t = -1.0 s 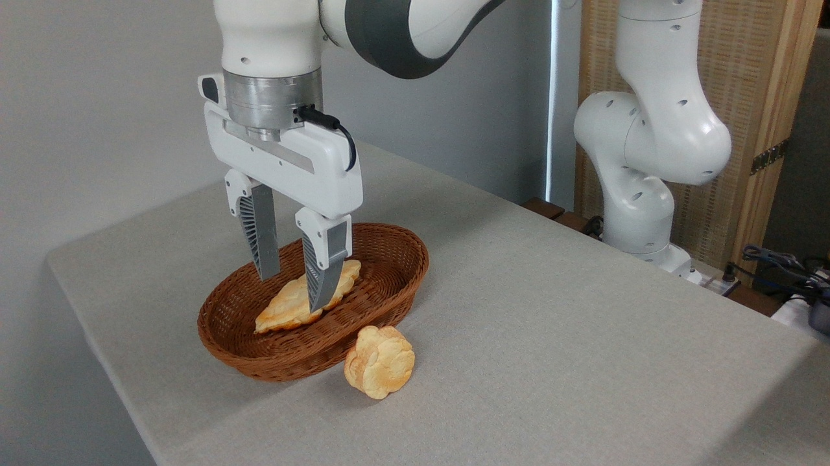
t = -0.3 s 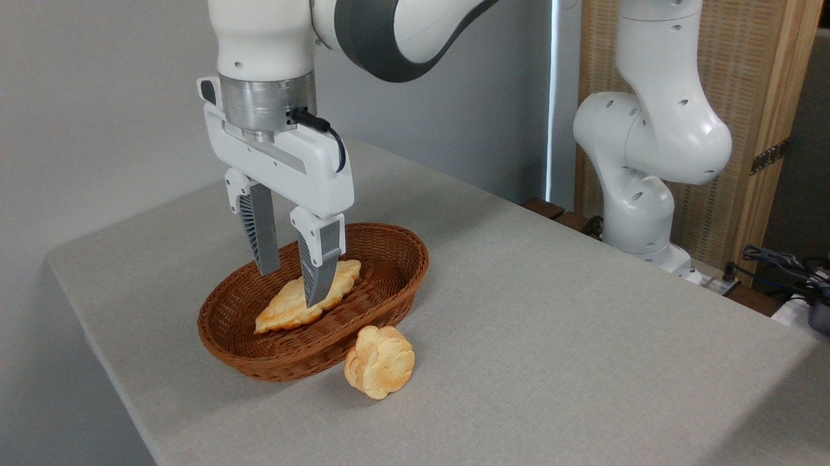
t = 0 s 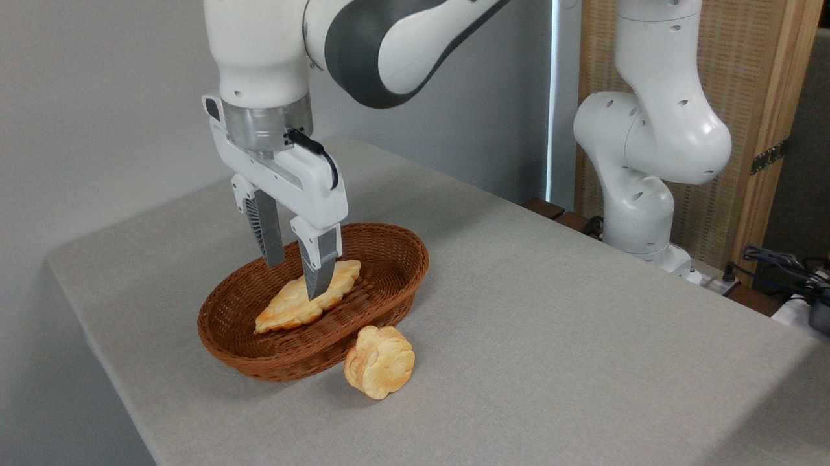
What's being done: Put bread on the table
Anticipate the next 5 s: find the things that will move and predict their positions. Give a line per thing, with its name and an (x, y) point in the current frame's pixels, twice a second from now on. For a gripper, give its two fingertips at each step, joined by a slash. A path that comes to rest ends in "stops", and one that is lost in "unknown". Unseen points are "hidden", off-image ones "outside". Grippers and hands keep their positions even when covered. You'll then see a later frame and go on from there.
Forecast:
long braided bread loaf: (307, 296) (307, 296) (310, 299) (310, 300) (310, 300) (303, 299) (278, 268) (346, 302) (414, 335) (439, 359) (464, 383)
robot gripper: (271, 268)/(311, 300) (292, 260)/(323, 290) (306, 276)/(333, 303) (307, 278)/(331, 304) (309, 281)/(329, 306) (306, 282)/(319, 298) (285, 254)/(296, 269) (346, 282)/(364, 300) (407, 311)/(432, 330) (403, 314)/(436, 337) (399, 317)/(440, 344)

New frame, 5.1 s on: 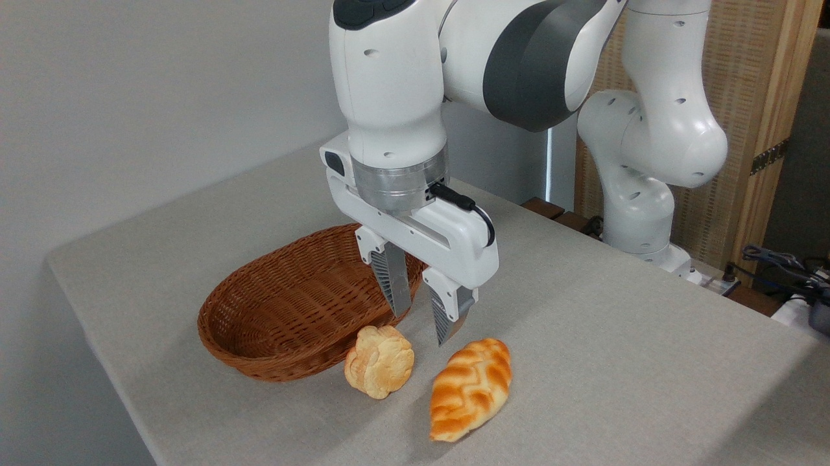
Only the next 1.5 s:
robot gripper: (398, 317)/(441, 346) (320, 278)/(355, 313) (300, 275)/(337, 309) (280, 272)/(319, 304)

